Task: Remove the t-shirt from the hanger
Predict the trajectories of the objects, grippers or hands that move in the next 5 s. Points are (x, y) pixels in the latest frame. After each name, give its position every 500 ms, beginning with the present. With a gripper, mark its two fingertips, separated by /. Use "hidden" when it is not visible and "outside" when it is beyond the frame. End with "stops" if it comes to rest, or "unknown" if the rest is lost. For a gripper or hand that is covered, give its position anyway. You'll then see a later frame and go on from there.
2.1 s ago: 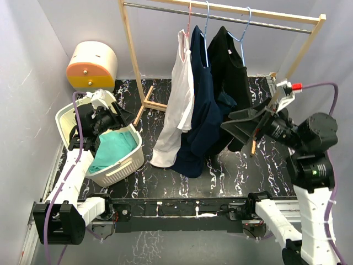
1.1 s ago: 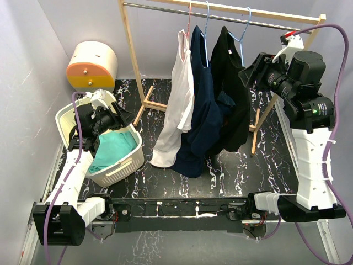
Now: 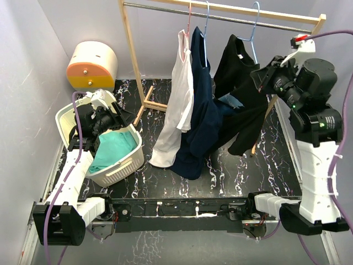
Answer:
black printed t-shirt: (238, 99) (242, 119) (245, 141) (220, 141) (202, 146) (198, 148) (196, 149) (194, 150) (183, 149) (180, 152) (176, 156)
navy t-shirt: (200, 115) (198, 116) (196, 116) (186, 111) (191, 105) stops
light blue hanger: (249, 54) (248, 72) (244, 93) (218, 102) (200, 101) (191, 99) (190, 99) (187, 100) (172, 102) (164, 109) (163, 115)
light blue hanger: (205, 51) (204, 51) (202, 51) (193, 51) stops
white t-shirt: (176, 105) (176, 104) (176, 104) (171, 101) stops
robot's left gripper: (128, 116)/(136, 115) (131, 115)/(138, 114) (135, 99)/(141, 99) (128, 72)/(130, 85) (123, 63)/(122, 87) (173, 73)/(171, 84) (194, 77)/(191, 92) (203, 85)/(203, 85) (182, 84)/(182, 84) (177, 94)/(177, 94) (167, 107)/(167, 107)
robot's right gripper: (253, 72)/(254, 72) (261, 85)/(262, 85) (255, 116)/(256, 115) (245, 126)/(245, 125) (222, 114)/(222, 113) (216, 113)/(216, 112) (214, 110)/(214, 110) (213, 112)/(214, 108) (219, 138)/(227, 124) (226, 128)/(227, 127) (249, 116)/(250, 115)

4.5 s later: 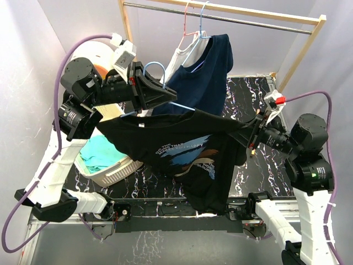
black printed t-shirt: (180, 152) (177, 156) (173, 159) (168, 165) (163, 170) (165, 172) stops
light blue hanger: (164, 109) (163, 115) (163, 120) (165, 125) (175, 131) (185, 130) (190, 121) (194, 116) (207, 107) (229, 92) (251, 77)
robot's left gripper: (177, 94)/(177, 94) (167, 107)/(167, 107) (158, 111)/(158, 111) (166, 108)/(166, 108) (181, 117)/(181, 117) (189, 112)/(189, 112) (198, 99)/(198, 99) (199, 95)/(198, 100) (172, 83)/(176, 103) (159, 91)/(170, 107) (157, 98)/(168, 112)
robot's right gripper: (226, 128)/(227, 127) (248, 115)/(249, 115) (259, 123)/(259, 123) (235, 128)/(244, 126) (225, 125)/(231, 114) (219, 123)/(220, 113) (217, 121)/(218, 115) (216, 118)/(216, 118) (225, 121)/(225, 121) (269, 101)/(270, 101) (263, 92)/(264, 92)

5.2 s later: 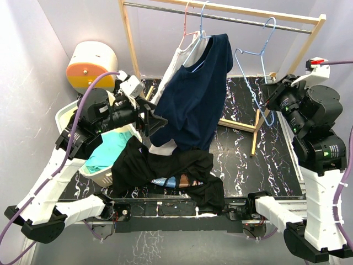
black printed t-shirt: (167, 174) (167, 174) (167, 174) (167, 174) (167, 174) (167, 174) (169, 177) (153, 143) (126, 104) (113, 104) (110, 115)
light blue hanger: (258, 71) (261, 69) (263, 67) (264, 64) (261, 62) (258, 60) (262, 62) (263, 62) (261, 61) (257, 59) (259, 60)
robot's left gripper: (157, 106)/(167, 119) (154, 119)/(164, 131) (154, 124)/(164, 135) (156, 132)/(165, 142) (167, 153)/(176, 162) (166, 166)/(180, 178) (176, 176)/(178, 177) (164, 128)/(164, 128) (96, 73)/(97, 73) (110, 80)/(110, 80) (99, 97)/(99, 97)
robot's right gripper: (263, 84)/(264, 85) (267, 77)/(268, 77) (270, 68)/(270, 68) (263, 80)/(279, 84) (250, 127)/(266, 127) (250, 130)/(266, 130) (249, 131)/(264, 131) (243, 132)/(258, 131) (237, 130)/(251, 129) (234, 130)/(247, 128) (234, 132)/(247, 129)

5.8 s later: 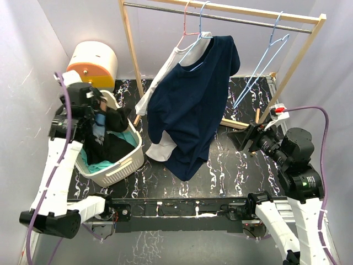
navy t-shirt: (191, 105) (191, 105) (191, 105) (191, 105) (192, 104) (192, 102) (201, 103) (208, 105) (207, 98) (211, 103) (215, 127)
light blue hanger: (196, 53) (196, 53) (196, 53) (196, 53) (196, 53) (199, 51) (207, 50) (212, 50) (217, 43) (221, 51) (215, 82)
white t-shirt: (173, 98) (173, 98) (173, 98) (173, 98) (173, 98) (173, 96) (176, 95) (180, 97) (179, 97) (180, 98) (179, 101)
robot's left gripper: (81, 109)/(91, 105) (94, 124)/(112, 118) (97, 129)/(114, 124) (98, 128)/(115, 123) (98, 127)/(114, 122) (98, 127)/(114, 122) (98, 127)/(115, 122) (98, 127)/(115, 123) (98, 127)/(115, 123) (101, 126)/(118, 123) (125, 107)/(139, 110)
robot's right gripper: (228, 131)/(241, 128) (219, 136)/(226, 130) (218, 105)/(225, 98) (184, 57)/(196, 55) (176, 61)/(191, 61) (177, 63)/(189, 64) (200, 74)/(211, 74) (212, 75)/(223, 76) (217, 75)/(218, 75) (223, 69)/(224, 69) (227, 109)/(228, 109)

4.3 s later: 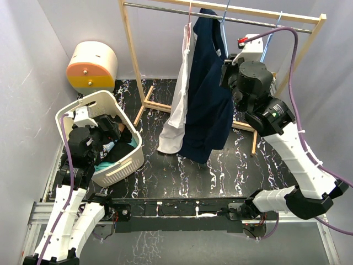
navy t-shirt: (208, 93) (214, 116) (216, 146) (212, 150) (212, 153) (211, 163) (210, 173) (193, 161) (186, 155) stops
light blue hanger: (221, 39) (220, 67) (196, 110) (191, 111) (190, 111) (194, 125) (198, 139) (176, 122) (165, 116) stops
white t-shirt: (179, 97) (181, 100) (171, 102) (163, 107) (156, 109) (167, 103) (178, 97) (180, 94) stops
robot's left gripper: (99, 127)/(116, 123) (111, 121)/(127, 120) (144, 82)/(151, 91) (172, 84)/(172, 98) (167, 77)/(167, 96) (154, 76)/(155, 101) (162, 82)/(165, 101) (169, 86)/(168, 104) (175, 94)/(175, 94) (176, 97)/(176, 97) (176, 97)/(176, 97)
robot's right gripper: (225, 66)/(226, 66) (226, 90)/(227, 90) (215, 133)/(215, 132) (205, 137)/(206, 136) (219, 138)/(219, 137) (234, 155)/(234, 154) (224, 161)/(225, 160) (206, 142)/(207, 142) (194, 130)/(194, 130) (210, 150)/(216, 140) (222, 147)/(223, 147)

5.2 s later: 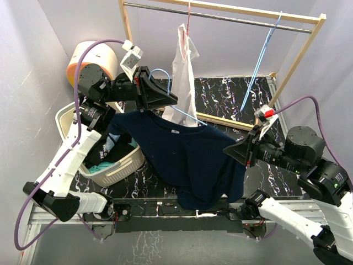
navy t-shirt: (184, 156) (183, 155) (182, 154) (177, 159) (172, 165) (173, 165) stops
light blue hanger: (167, 117) (166, 116) (168, 114) (173, 114) (176, 118) (186, 123) (216, 119) (250, 100) (248, 66) (248, 52) (235, 62)
robot's left gripper: (176, 98)/(176, 98) (173, 96)/(173, 96) (172, 93)/(172, 93) (171, 92)/(171, 92) (176, 99)/(176, 99) (176, 102)/(176, 103) (176, 97)/(175, 105) (174, 98)/(175, 105) (170, 103)/(172, 111) (165, 109)/(171, 116) (166, 118)/(173, 125)
robot's right gripper: (224, 147)/(224, 147) (232, 153)/(233, 153) (241, 149)/(241, 149) (225, 156)/(231, 151) (204, 123)/(208, 114) (192, 116)/(192, 116) (228, 130)/(228, 129) (272, 101)/(273, 101) (255, 73)/(256, 73) (253, 56)/(253, 56) (235, 64)/(241, 66)

